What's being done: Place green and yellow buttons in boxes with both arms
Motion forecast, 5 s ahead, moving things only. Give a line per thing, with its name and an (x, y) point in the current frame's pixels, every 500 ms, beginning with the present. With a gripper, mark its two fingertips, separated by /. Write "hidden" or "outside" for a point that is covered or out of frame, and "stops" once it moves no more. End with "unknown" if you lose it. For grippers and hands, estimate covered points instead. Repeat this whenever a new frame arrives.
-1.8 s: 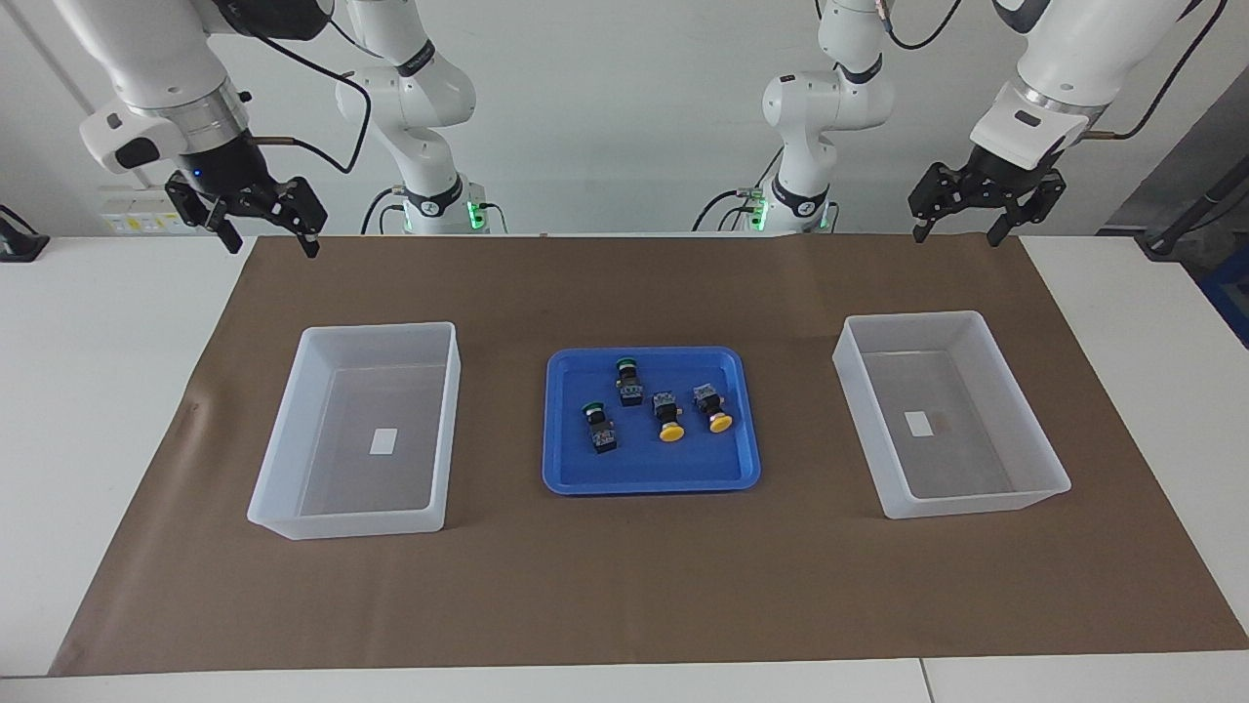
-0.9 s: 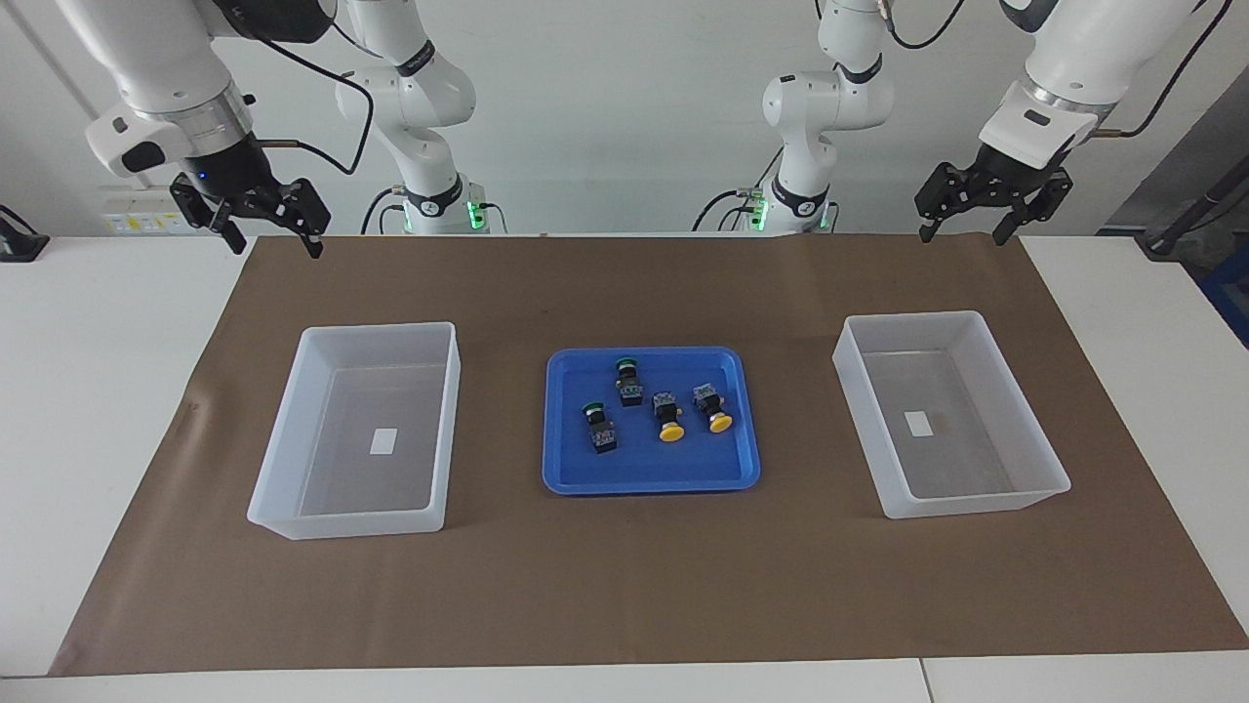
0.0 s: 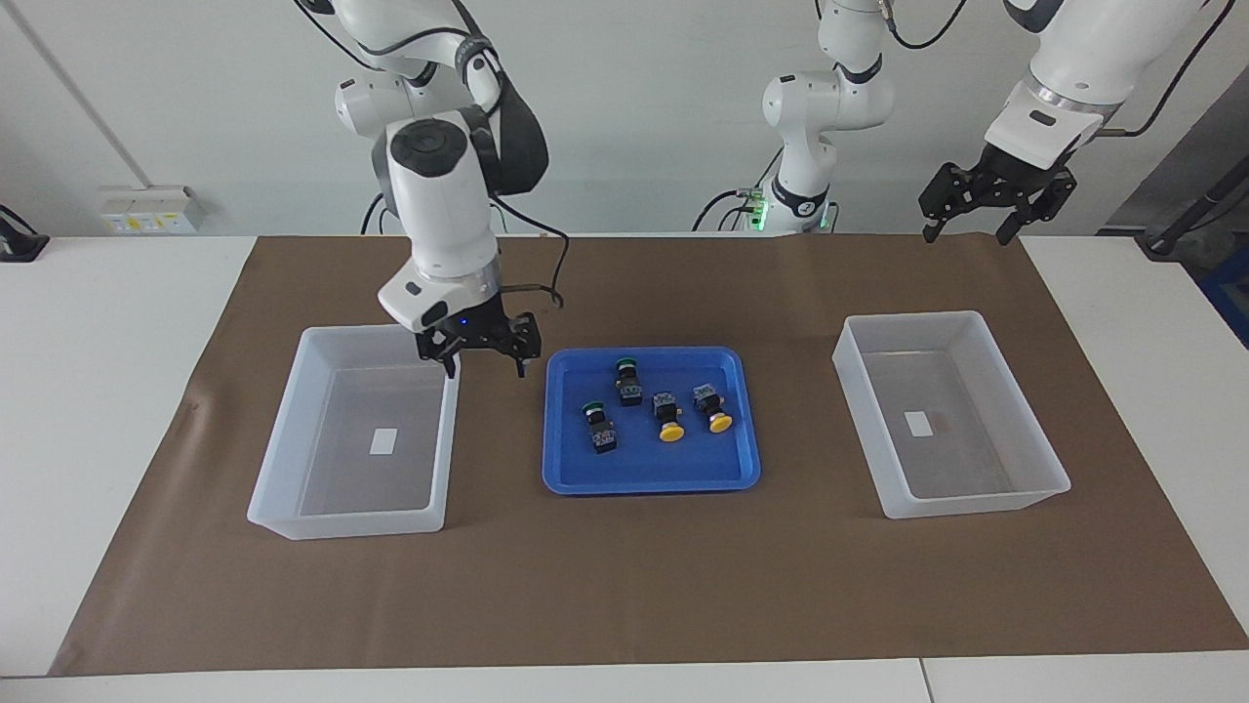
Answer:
green button: (599, 426) (599, 426) (599, 426) (599, 427) (597, 425) (442, 426) (358, 455) (355, 476) stops
robot's left gripper: (931, 237)/(1000, 238) (928, 237)/(997, 238) (928, 237)/(996, 238) (925, 237)/(994, 239) (910, 247)/(979, 249) (817, 300)/(878, 298) (732, 358)/(786, 353) (701, 388)/(750, 383) (687, 407)/(726, 401) (692, 409)/(713, 406) (727, 398)/(749, 394)
robot's right gripper: (468, 383)/(532, 382) (558, 412)/(615, 406) (575, 430)/(628, 422) (579, 432)/(611, 425) (571, 419)/(595, 416) (400, 415)/(429, 412) (329, 449)/(356, 446) (345, 476)/(371, 473) (315, 467)/(377, 461) (348, 412)/(413, 408) (461, 391)/(522, 382)

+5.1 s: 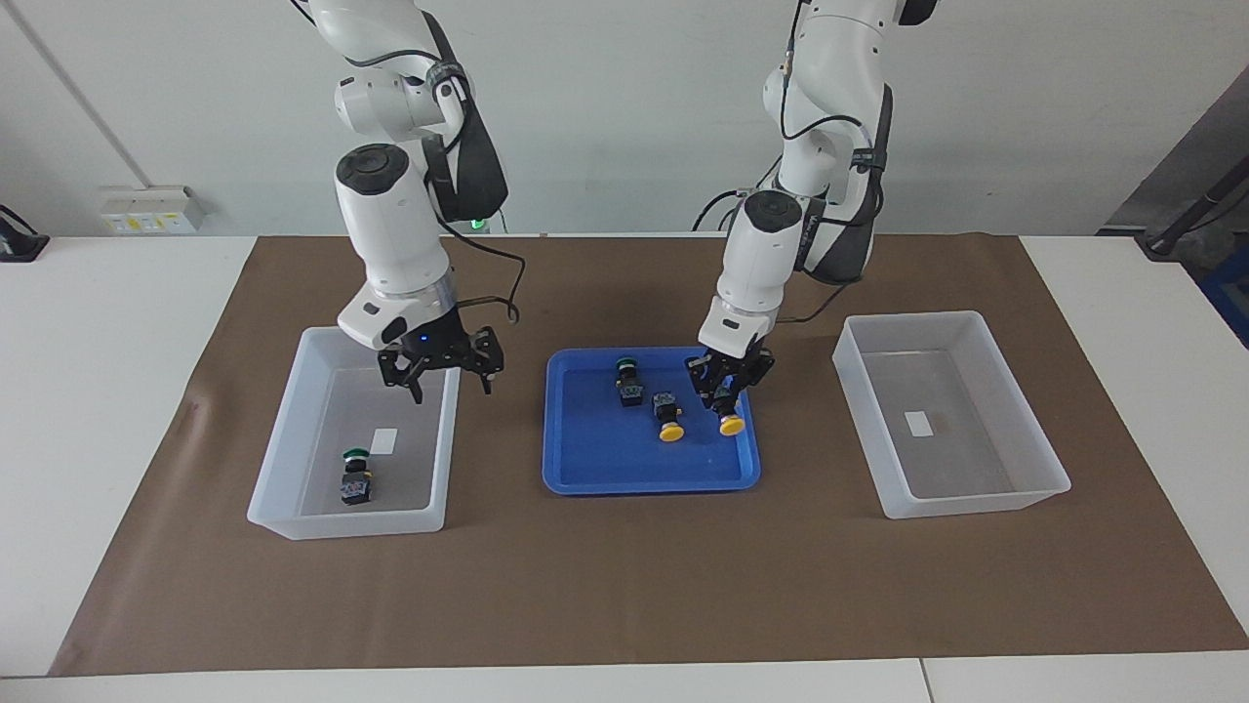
green button: (628, 381) (628, 381) (628, 381) (617, 386) (537, 385) (441, 391) (373, 399) (379, 412) (385, 416) stops
yellow button: (726, 410) (815, 389) (962, 375) (964, 418) (947, 459) (942, 472) (921, 478) stops
robot's left gripper: (747, 394)/(769, 389) (847, 366)/(871, 362) (942, 365)/(967, 365) (949, 409)/(974, 410) (927, 448)/(949, 449) (917, 468)/(939, 468) (922, 464)/(975, 462) (904, 380)/(962, 383) (786, 364)/(844, 365) (694, 377)/(750, 377) (658, 403)/(711, 405)
robot's right gripper: (493, 385)/(553, 377) (581, 380)/(634, 370) (599, 388)/(648, 376) (608, 392)/(629, 388) (535, 387)/(559, 386) (384, 398)/(410, 394) (368, 410)/(391, 406) (358, 419)/(406, 412) (323, 401)/(385, 396) (256, 328)/(326, 326) (209, 264)/(281, 265)

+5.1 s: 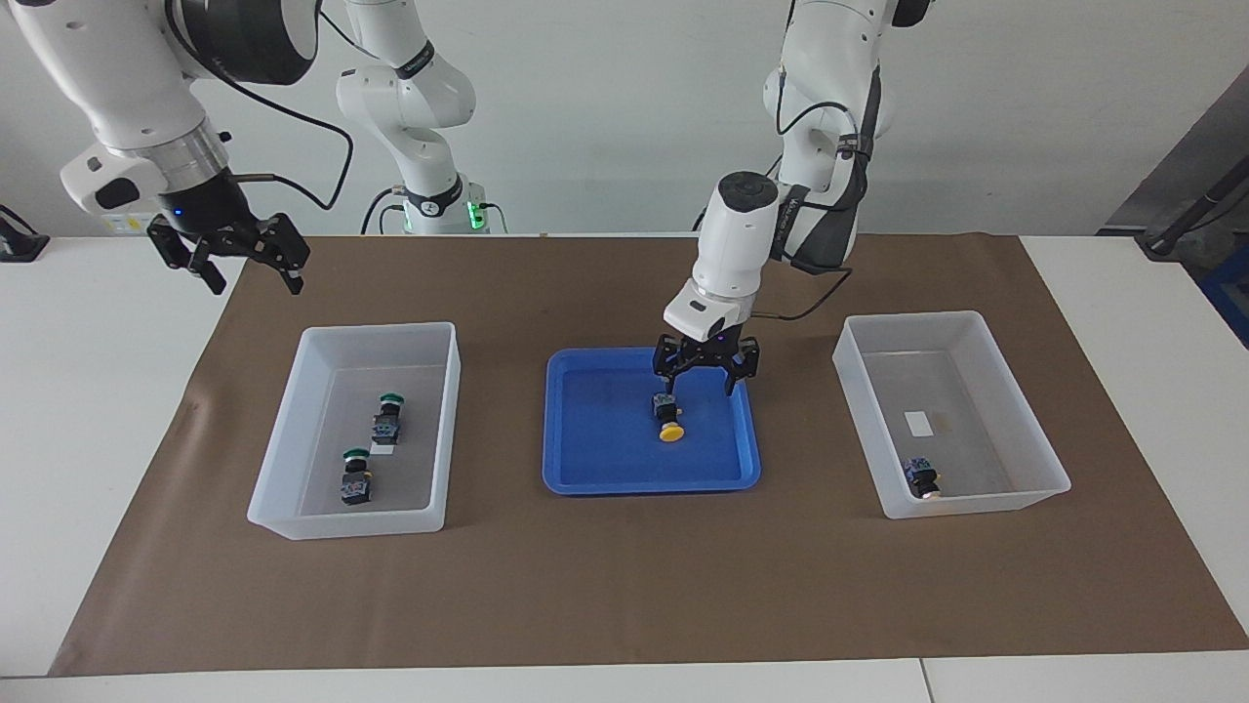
yellow button: (667, 416) (667, 416) (671, 414) (712, 402) (844, 383) (937, 408) (969, 438) (958, 475) stops
robot's left gripper: (652, 409)/(705, 411) (650, 423)/(691, 424) (666, 425)/(685, 426) (742, 381)/(763, 381) (880, 401)/(903, 401) (960, 416)/(982, 417) (964, 460)/(985, 462) (955, 476)/(1002, 480) (941, 414)/(1003, 418) (883, 328)/(945, 329) (906, 279)/(976, 279)

